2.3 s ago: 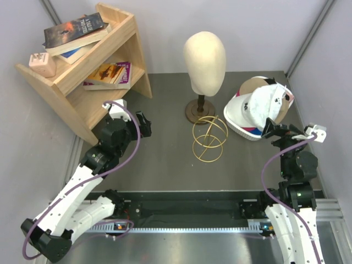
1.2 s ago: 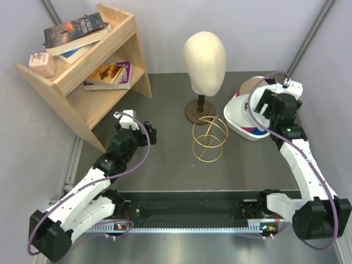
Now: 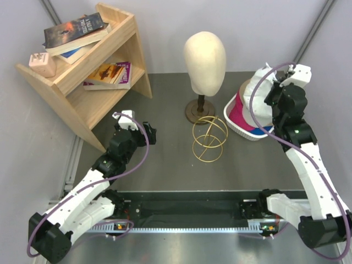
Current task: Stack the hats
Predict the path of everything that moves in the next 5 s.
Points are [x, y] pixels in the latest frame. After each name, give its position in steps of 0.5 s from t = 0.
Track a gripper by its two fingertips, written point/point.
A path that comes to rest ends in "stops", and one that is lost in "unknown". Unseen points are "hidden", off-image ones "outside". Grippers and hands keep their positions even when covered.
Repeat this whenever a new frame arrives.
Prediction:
white cap: [260, 98] [238, 91] [221, 103] [213, 118] [210, 128] [209, 134] [209, 137] [209, 140] stops
robot's right gripper: [274, 87]/[274, 87] [259, 77]/[259, 77] [240, 86]/[240, 86] [225, 101]/[225, 101] [219, 107]/[219, 107] [219, 109]/[219, 109] [214, 110]/[221, 109] [212, 110]/[228, 107] [235, 100]/[255, 101] [273, 101]/[292, 112] [274, 106]/[285, 112]

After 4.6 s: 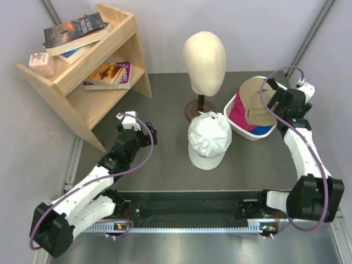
tan cap: [262, 101] [262, 101] [267, 94] [254, 83] [223, 111] [207, 124] [200, 123] [203, 121] [203, 121] [201, 122] [199, 125]
magenta cap: [249, 108] [249, 108] [249, 107] [251, 104] [254, 100] stops
robot's left gripper: [137, 131]/[155, 131] [137, 131]/[155, 130] [137, 131]/[155, 130] [137, 131]/[155, 130] [138, 128]/[155, 128] [160, 125]/[172, 128] [151, 125]/[164, 127] [155, 124]/[167, 126] [169, 121]/[176, 122] [172, 121]/[173, 121] [168, 128]/[168, 128]
robot's right gripper: [273, 104]/[291, 114] [278, 108]/[282, 110] [288, 89]/[289, 89] [276, 85]/[277, 85] [253, 108]/[253, 108] [230, 116]/[230, 115] [227, 112]/[227, 112] [226, 112]/[227, 112] [225, 113]/[225, 113] [221, 114]/[222, 114] [216, 117]/[229, 112]

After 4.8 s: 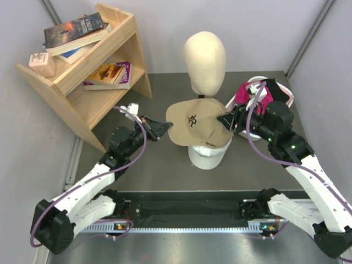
tan cap: [200, 123] [197, 129] [199, 130] [199, 131] [200, 131] [201, 131] stops
robot's left gripper: [171, 123]/[171, 123] [168, 131]/[168, 131] [170, 133]/[170, 133] [170, 135]/[170, 135] [170, 135]/[170, 135] [171, 135]/[171, 135] [173, 133]/[173, 133] [171, 136]/[174, 135] [151, 140]/[165, 136] [143, 139]/[159, 136] [140, 138]/[157, 135]
robot's right gripper: [218, 117]/[225, 114] [216, 118]/[231, 114] [227, 122]/[238, 122] [233, 126]/[240, 127] [228, 128]/[235, 128] [231, 127]/[231, 127] [235, 132]/[235, 132] [235, 131]/[242, 133] [253, 118]/[269, 123] [253, 97]/[270, 101] [248, 93]/[262, 96]

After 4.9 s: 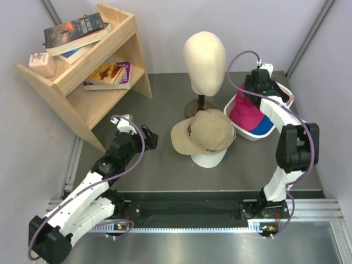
magenta cap: [249, 107] [250, 105] [277, 93] [240, 98] [189, 108] [181, 93] [179, 94] [188, 96] [189, 100] [190, 99] [186, 101]
robot's left gripper: [141, 138]/[157, 135] [138, 137]/[155, 135] [139, 136]/[156, 134] [143, 133]/[159, 132] [150, 133]/[162, 133] [158, 130]/[165, 131] [166, 124]/[169, 125] [169, 115]/[169, 117] [164, 111]/[163, 114] [168, 111]/[166, 113] [170, 111]/[167, 112]
robot's right gripper: [249, 92]/[262, 95] [259, 94]/[260, 94] [287, 72]/[287, 72] [252, 78]/[252, 78] [190, 91]/[191, 91] [177, 74]/[177, 74] [175, 73]/[176, 73] [181, 82]/[181, 82] [183, 89]/[183, 89] [180, 98]/[180, 98] [174, 102]/[174, 102]

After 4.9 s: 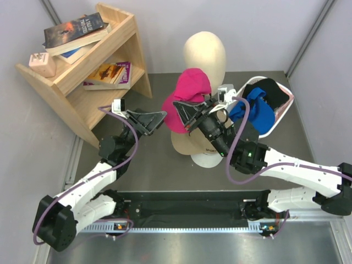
magenta cap: [188, 101] [181, 105] [176, 110] [190, 115] [206, 118] [205, 124] [200, 130] stops
robot's left gripper: [170, 111]/[167, 111] [168, 112]/[167, 112] [167, 116]/[167, 116] [176, 120]/[176, 120] [190, 119]/[190, 119] [189, 127]/[189, 127] [183, 132]/[183, 132] [178, 134]/[181, 132] [174, 134]/[178, 131] [170, 135]/[175, 132] [170, 137]/[176, 135]
robot's right gripper: [175, 101]/[175, 101] [172, 109]/[173, 109] [180, 113]/[180, 113] [207, 113]/[207, 113] [229, 114]/[232, 114] [224, 117]/[246, 117] [213, 119]/[237, 119] [223, 112]/[243, 113] [238, 121]/[251, 124] [232, 124]/[242, 126] [235, 126]/[235, 126]

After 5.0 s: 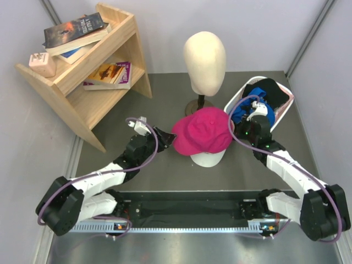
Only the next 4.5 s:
blue cap: [254, 113] [254, 113] [254, 113] [254, 113] [251, 111] [257, 99] [244, 92] [223, 95] [216, 97] [228, 100]
robot's left gripper: [170, 138]/[176, 135] [165, 137]/[174, 133] [147, 133]/[162, 128] [143, 136]/[159, 132] [141, 135]/[158, 132] [142, 129]/[160, 128] [181, 112]/[200, 122] [215, 112]/[234, 128] [223, 110]/[232, 116] [227, 111]/[227, 111]
robot's right gripper: [235, 126]/[235, 126] [234, 128]/[243, 130] [247, 114]/[265, 119] [257, 98]/[276, 102] [261, 105]/[268, 106] [272, 95]/[272, 95] [256, 77]/[257, 77] [235, 81]/[235, 81] [232, 82]/[232, 82] [234, 81]/[235, 82]

